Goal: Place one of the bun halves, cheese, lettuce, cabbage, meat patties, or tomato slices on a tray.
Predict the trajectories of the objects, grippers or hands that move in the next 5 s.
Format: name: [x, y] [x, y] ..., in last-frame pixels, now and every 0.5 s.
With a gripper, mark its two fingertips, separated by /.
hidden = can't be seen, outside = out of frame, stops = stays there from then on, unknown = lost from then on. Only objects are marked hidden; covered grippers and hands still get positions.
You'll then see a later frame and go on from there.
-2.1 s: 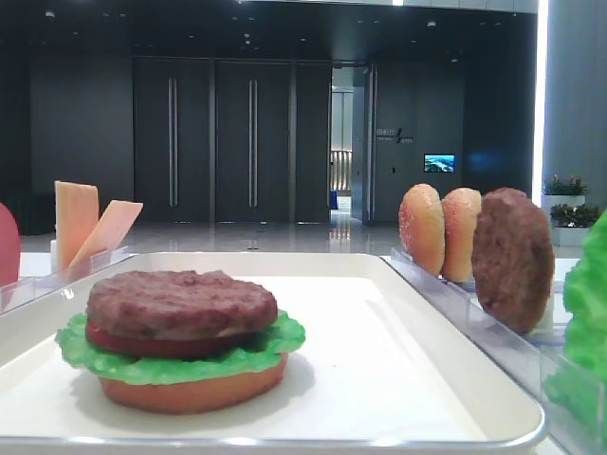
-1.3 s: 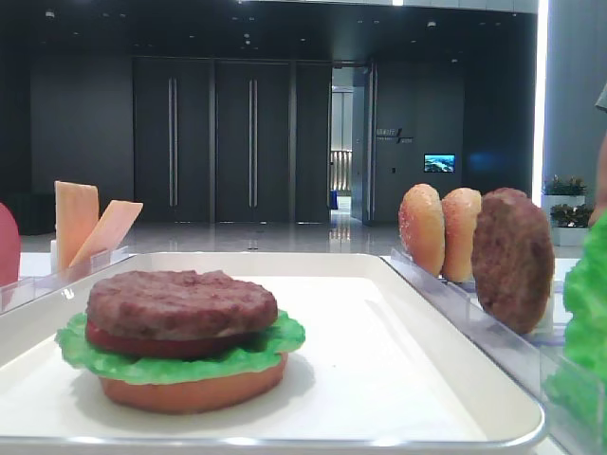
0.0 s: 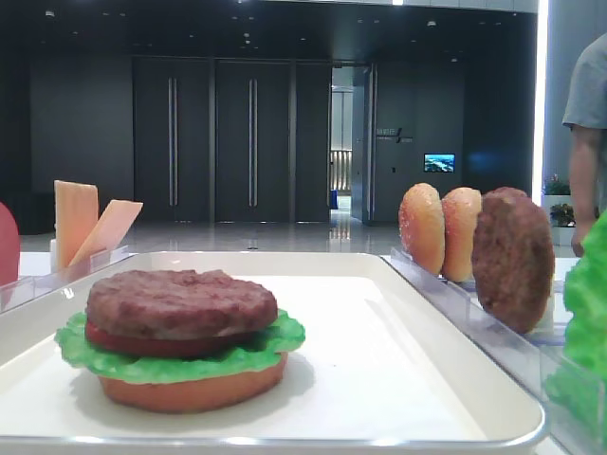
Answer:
robot's left gripper: outside outside outside/[31, 163] [26, 158]/[91, 155] [92, 156]/[158, 153] [92, 184]/[158, 184] [90, 214]/[156, 216] [81, 223]/[145, 228] [83, 222]/[138, 227] [88, 224]/[132, 229] [101, 247]/[124, 250]

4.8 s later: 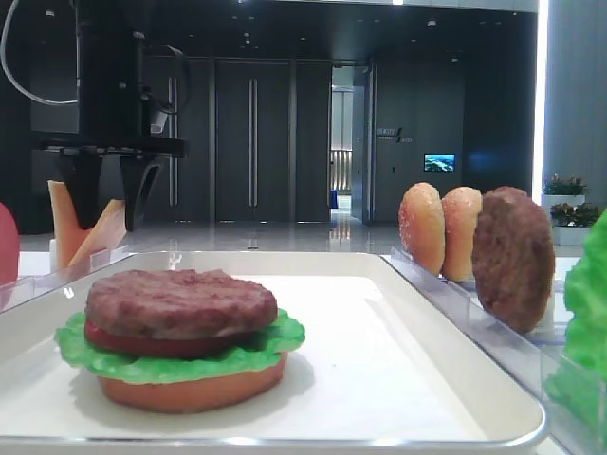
orange cheese slice: [101, 239] [103, 233] [141, 169] [178, 105] [175, 85] [161, 119] [162, 186] [165, 219] [167, 219] [169, 229] [166, 241]
robot's left gripper: [92, 244]/[132, 248] [110, 248]/[114, 248] [131, 173]/[135, 173] [189, 103]/[193, 101] [186, 90]/[190, 86] [151, 169]/[156, 163] [182, 238]/[187, 232] [184, 255]/[189, 249] [190, 249]/[194, 244] [196, 265]/[201, 260] [191, 271]/[197, 265]

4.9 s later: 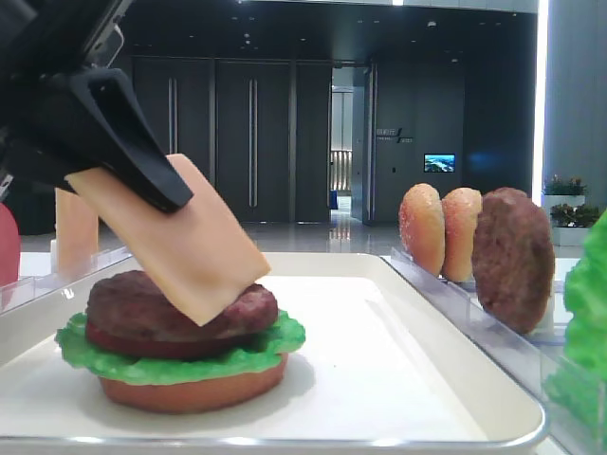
orange cheese slice: [171, 236] [149, 256] [144, 268] [143, 278] stops
robot's left gripper: [193, 269]/[197, 264] [149, 316]/[212, 248] [108, 282]/[181, 217] [90, 194]/[161, 150] outside/[34, 111] outside outside stops

